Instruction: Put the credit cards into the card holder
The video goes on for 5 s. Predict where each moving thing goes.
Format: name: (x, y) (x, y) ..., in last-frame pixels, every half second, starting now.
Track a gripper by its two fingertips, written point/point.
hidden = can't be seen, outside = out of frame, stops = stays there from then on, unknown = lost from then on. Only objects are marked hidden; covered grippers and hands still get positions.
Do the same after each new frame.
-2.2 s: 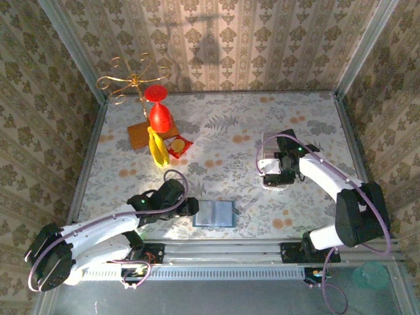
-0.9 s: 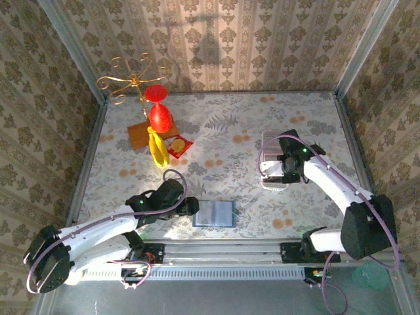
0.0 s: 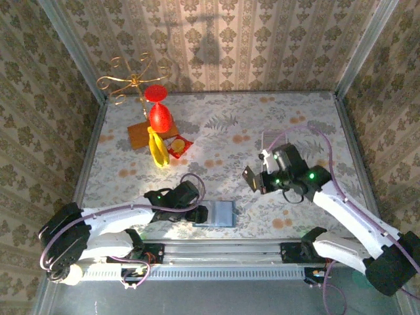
black credit card: (250, 179) (230, 204) (226, 206) (222, 209) (219, 211) (220, 213) (219, 213) (217, 214) (217, 214) (216, 212) (214, 210)
robot's right gripper: (255, 182)/(255, 182) (235, 208)/(235, 208) (227, 217)/(227, 217) (223, 217)/(223, 217) (222, 216)/(222, 216) (224, 217)/(224, 217) (223, 216)/(223, 216) (222, 218)/(222, 218) (223, 218)/(223, 218) (219, 214)/(219, 214) (217, 213)/(217, 213)

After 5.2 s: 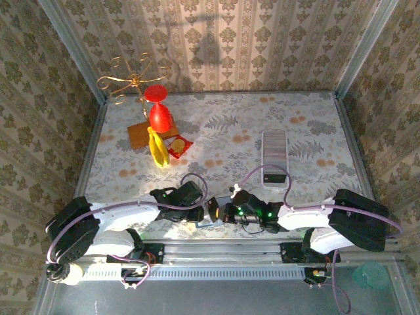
robot's right gripper: (219, 213)/(219, 213) (219, 211)/(219, 211) (218, 212)/(218, 212) (215, 213)/(219, 213) (212, 212)/(223, 213) (215, 214)/(219, 214) (214, 213)/(222, 212) (218, 206)/(220, 206) (218, 208)/(219, 208) (209, 210)/(210, 210) (215, 208)/(215, 208)

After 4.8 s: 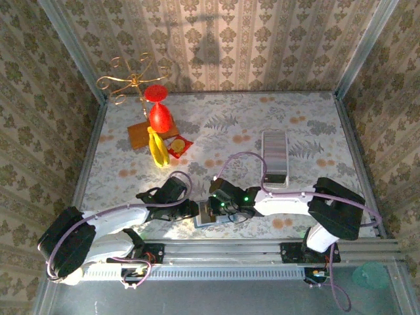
robot's left gripper: (193, 213)/(198, 212) (193, 213)/(198, 212) (193, 213)/(198, 212) (193, 213)/(199, 211) (193, 213)/(200, 211) (193, 213)/(200, 211) (193, 213)/(198, 212) (193, 213)/(197, 212) (186, 211)/(191, 210) (171, 209)/(176, 207) (168, 208)/(175, 204)
robot's right gripper: (209, 208)/(209, 208) (218, 210)/(218, 210) (214, 210)/(214, 210) (215, 208)/(216, 208) (223, 212)/(230, 212) (220, 213)/(228, 213) (210, 209)/(218, 210) (207, 210)/(214, 211) (200, 209)/(207, 210) (185, 209)/(191, 209) (187, 195)/(194, 194)

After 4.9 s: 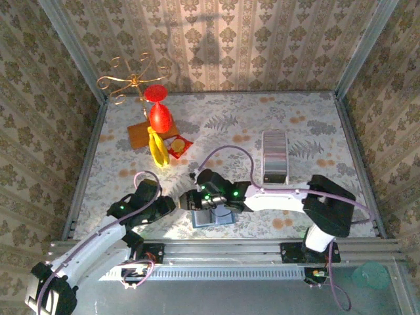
black credit card: (275, 179) (275, 179) (275, 179) (275, 179) (275, 178) (274, 177) (274, 177) (272, 176) (259, 173) (241, 187) (223, 206)
robot's left gripper: (166, 208)/(172, 204) (182, 207)/(194, 204) (187, 210)/(201, 209) (189, 209)/(200, 208) (190, 208)/(200, 208) (194, 207)/(201, 207) (194, 207)/(200, 207) (192, 206)/(202, 205) (189, 206)/(203, 205) (192, 211)/(205, 211) (193, 213)/(201, 213)
robot's right gripper: (181, 203)/(187, 203) (229, 167)/(241, 155) (274, 178)/(279, 158) (274, 178)/(275, 159) (273, 177)/(272, 162) (273, 174)/(273, 167) (275, 172)/(275, 168) (277, 173)/(277, 173) (268, 167)/(268, 167) (241, 196)/(241, 196) (224, 207)/(224, 207)

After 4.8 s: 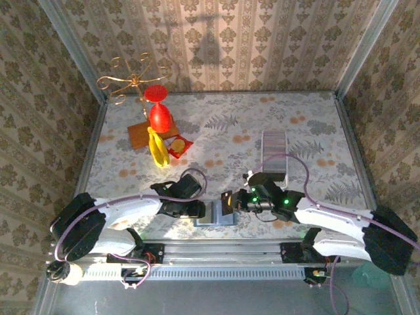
black credit card: (227, 203) (217, 210) (216, 209) (216, 210) (216, 210) (215, 210) (212, 211) (212, 213) (209, 213) stops
robot's right gripper: (230, 202)/(230, 202) (220, 209)/(220, 209) (219, 208)/(219, 208) (222, 206)/(222, 206) (219, 207)/(219, 207) (219, 211)/(219, 211) (212, 212)/(216, 213) (217, 214)/(222, 215) (216, 214)/(216, 214) (209, 215)/(209, 215) (213, 211)/(213, 211)

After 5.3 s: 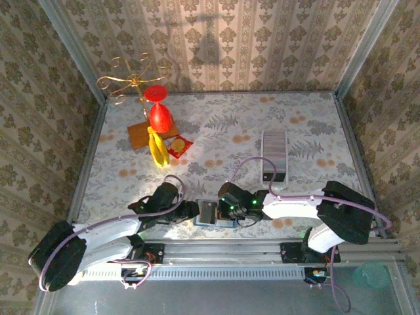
black credit card: (208, 213) (204, 212) (203, 211) (201, 211) (199, 210) (198, 209) (198, 209) (201, 209) hidden hidden hidden
robot's left gripper: (194, 213)/(200, 210) (195, 212)/(200, 210) (197, 210)/(199, 210) (194, 209)/(195, 208) (194, 208)/(194, 208) (194, 207)/(194, 207) (194, 208)/(194, 208) (198, 206)/(204, 205) (215, 209)/(221, 208) (212, 208)/(213, 208) (213, 211)/(213, 211)
robot's right gripper: (219, 214)/(219, 214) (214, 214)/(214, 214) (213, 213)/(213, 213) (226, 206)/(235, 206) (223, 206)/(231, 206) (231, 209)/(236, 208) (237, 207)/(238, 207) (237, 209)/(237, 209) (237, 210)/(237, 210) (237, 209)/(237, 209) (231, 207)/(231, 207)

